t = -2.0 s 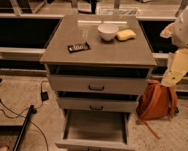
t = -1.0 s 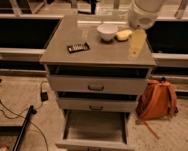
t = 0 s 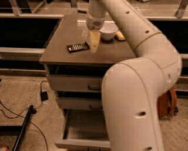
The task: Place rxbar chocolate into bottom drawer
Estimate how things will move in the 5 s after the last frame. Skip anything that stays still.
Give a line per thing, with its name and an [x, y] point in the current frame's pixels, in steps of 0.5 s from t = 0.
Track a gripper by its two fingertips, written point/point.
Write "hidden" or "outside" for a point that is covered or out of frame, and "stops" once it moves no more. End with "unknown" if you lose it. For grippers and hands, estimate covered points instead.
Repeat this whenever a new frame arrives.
black rxbar chocolate bar: [79, 47] [79, 47] [79, 47] [78, 48] [78, 48] [86, 44] [101, 36] [118, 34] [118, 42] [114, 51] [113, 65]
robot gripper with yellow fingers: [94, 52]/[93, 35] [84, 52]/[82, 37] [80, 54]/[78, 40] [78, 52]/[76, 44] [77, 51]/[76, 45] [84, 47]/[83, 40] [99, 40]/[99, 31] [115, 39]/[115, 27] [115, 47]/[116, 35] [111, 56]/[111, 45] [110, 70]/[110, 58]

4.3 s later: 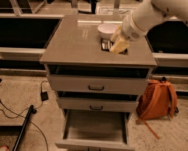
black rxbar chocolate bar: [115, 47] [113, 60] [111, 73] [110, 87] [108, 101] [106, 116] [106, 120] [107, 118] [107, 121] [105, 129] [104, 133]
robot gripper with yellow fingers: [112, 52]/[112, 40] [110, 65]/[110, 53] [109, 79]/[109, 67] [107, 93]/[107, 81] [105, 107]/[105, 96] [103, 121]/[104, 111] [103, 124]/[104, 115] [104, 123]/[106, 114] [104, 126]/[105, 117] [103, 134]/[104, 126] [102, 137]/[103, 130]

